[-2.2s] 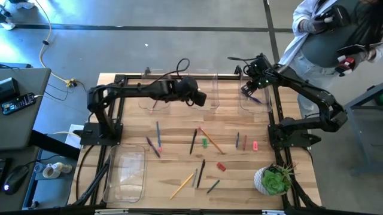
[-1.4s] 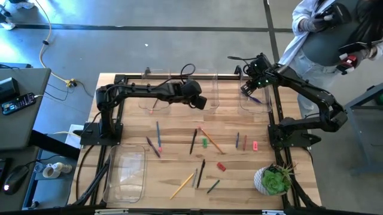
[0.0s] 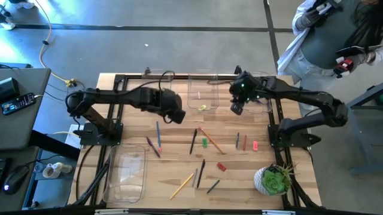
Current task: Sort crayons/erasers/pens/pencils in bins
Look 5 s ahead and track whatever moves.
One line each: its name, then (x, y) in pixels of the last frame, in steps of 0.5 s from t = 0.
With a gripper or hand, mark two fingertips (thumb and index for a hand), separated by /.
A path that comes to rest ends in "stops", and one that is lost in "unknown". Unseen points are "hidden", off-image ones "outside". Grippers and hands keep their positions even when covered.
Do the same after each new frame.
hand on the left: (321, 8)/(324, 14) (321, 8)/(324, 14) (320, 7)/(323, 13) (321, 6)/(325, 12) (322, 6)/(326, 11) (316, 3)/(321, 7) (312, 2)/(317, 3) (314, 2)/(318, 5) (316, 2)/(320, 7) stops
robot's left gripper: (169, 110)/(174, 113) (164, 120)/(169, 124) (164, 128)/(169, 131) (164, 131)/(168, 134) stops
robot's right gripper: (230, 102)/(232, 98) (227, 116)/(229, 112) (225, 129)/(227, 125) (220, 138)/(223, 134) (217, 147)/(220, 144) (212, 146)/(215, 142) (218, 148)/(221, 145) (220, 148)/(223, 144) (223, 145)/(223, 145) (226, 143)/(226, 143) (224, 140)/(224, 140)

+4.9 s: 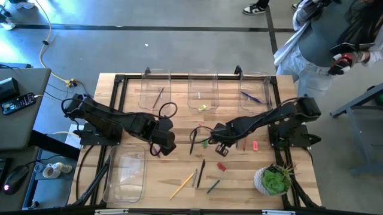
orange pencil with pink eraser cap: (213, 136) (209, 122) (205, 106) (206, 91) (206, 88) (205, 85) (205, 85) (204, 84) (195, 79) hidden (151, 89)
hand on the left: (317, 2)/(321, 7) (318, 1)/(322, 7) (312, 2)/(318, 5) (311, 21)/(318, 26) (346, 43)/(350, 50) (380, 64)/(382, 73) outside outside outside outside outside
hand on the right: (334, 58)/(340, 71) (335, 58)/(342, 71) (341, 59)/(344, 72) (366, 63)/(360, 72) outside outside outside outside outside outside outside
robot's left gripper: (164, 132)/(167, 137) (167, 126)/(171, 131) (180, 118)/(183, 123) (195, 104)/(198, 110) (203, 93)/(206, 99) (206, 88)/(209, 93) (207, 81)/(209, 84) (208, 81)/(208, 81) (201, 79)/(201, 79) (173, 77)/(173, 77) (153, 83)/(153, 83)
robot's right gripper: (225, 141)/(225, 141) (220, 132)/(220, 132) (215, 118)/(215, 118) (214, 106)/(214, 106) (212, 103)/(212, 103) (211, 100)/(211, 100) (212, 100)/(212, 100) (213, 98)/(213, 98) (215, 96)/(215, 90) (216, 94)/(217, 88) (217, 89)/(219, 83)

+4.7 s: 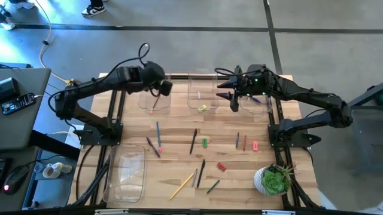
orange pencil with pink eraser cap: hidden (151, 89) (151, 91) (153, 94) (156, 97) (159, 99) stops
robot's left gripper: (159, 79)/(159, 80) (153, 83)/(153, 84) (153, 85)/(153, 85) (155, 90)/(155, 90) (155, 91)/(157, 92) (155, 90)/(159, 93) (161, 84)/(164, 87) (161, 98)/(164, 102) (156, 113)/(158, 117) (155, 118)/(156, 122) (155, 118)/(156, 123)
robot's right gripper: (216, 94)/(217, 88) (218, 87)/(220, 81) (218, 87)/(220, 81) (218, 87)/(220, 81) (219, 89)/(221, 83) (220, 90)/(222, 84) (225, 97)/(229, 93) (228, 109)/(233, 107) (225, 123)/(230, 121) (228, 137)/(233, 134) (234, 139)/(239, 137)

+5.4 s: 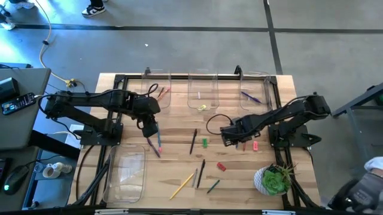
dark blue crayon: (237, 140) (237, 140) (237, 140) (237, 140) hidden hidden hidden (198, 130) (192, 122) (189, 117) (188, 114)
hand on the left: (347, 200)/(349, 211) (333, 197)/(336, 208) (322, 193)/(323, 204) (319, 192)/(318, 203) (317, 191)/(317, 202) (339, 177)/(337, 174) (335, 176)/(330, 176) (319, 183)/(312, 193) (363, 168)/(367, 174) (365, 180)/(377, 187) (349, 185)/(360, 189)
robot's left gripper: (155, 118)/(156, 123) (155, 118)/(156, 123) (155, 118)/(156, 123) (155, 118)/(156, 123) (155, 118)/(156, 123) (155, 118)/(157, 124) (168, 122)/(169, 129) (179, 122)/(178, 130) (186, 117)/(185, 125) (188, 111)/(188, 119) (189, 110)/(189, 113)
robot's right gripper: (235, 141)/(241, 139) (235, 142)/(240, 142) (236, 142)/(239, 142) (238, 141)/(238, 141) (235, 145)/(235, 145) (222, 146)/(222, 146) (208, 139)/(208, 139) (200, 132)/(200, 132) (194, 123)/(194, 123) (190, 118)/(190, 118) (189, 116)/(189, 116)

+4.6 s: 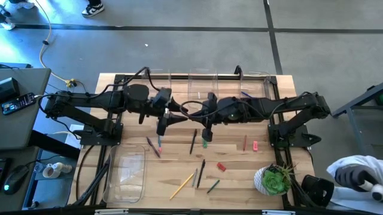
dark blue crayon: (189, 116) (188, 114) (188, 115) (177, 127) (166, 140) hidden hidden hidden hidden hidden (133, 176)
hand on the left: (363, 184)/(376, 191) (346, 185)/(355, 189) (314, 178)/(304, 185) outside outside outside outside outside outside outside outside
robot's left gripper: (189, 111)/(188, 118) (189, 111)/(189, 112) (189, 112)/(189, 112) (183, 121)/(183, 121) (172, 136)/(172, 137) (147, 146)/(147, 146) (133, 160)/(133, 160) (128, 171)/(128, 171) (126, 175)/(127, 176) (126, 176)/(128, 176) (128, 171)/(131, 172)
robot's right gripper: (190, 117)/(190, 117) (189, 116)/(189, 116) (189, 119)/(190, 116) (193, 124)/(194, 115) (199, 124)/(200, 116) (204, 122)/(205, 114) (204, 118)/(206, 110) (204, 116)/(206, 108) (205, 116)/(207, 108) (207, 116)/(208, 109) (209, 115)/(210, 108)

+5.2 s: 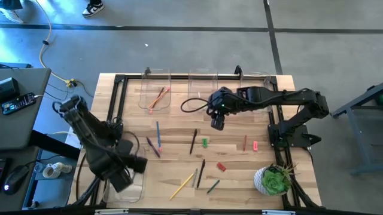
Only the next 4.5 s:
robot's left gripper: (131, 157)/(135, 158) (139, 131)/(144, 133) (137, 114)/(142, 118) (134, 104)/(139, 108) (133, 99)/(137, 103) (133, 98)/(137, 102) (133, 99)/(137, 104) (133, 99)/(137, 104) (135, 99)/(139, 104) (136, 100)/(141, 103)
robot's right gripper: (209, 114)/(211, 107) (209, 114)/(214, 109) (204, 125)/(210, 122) (203, 135)/(209, 132) (201, 141)/(207, 139) (202, 143)/(208, 142) (206, 142)/(207, 142) (204, 141)/(205, 140) (200, 122)/(201, 121) (201, 98)/(202, 97)

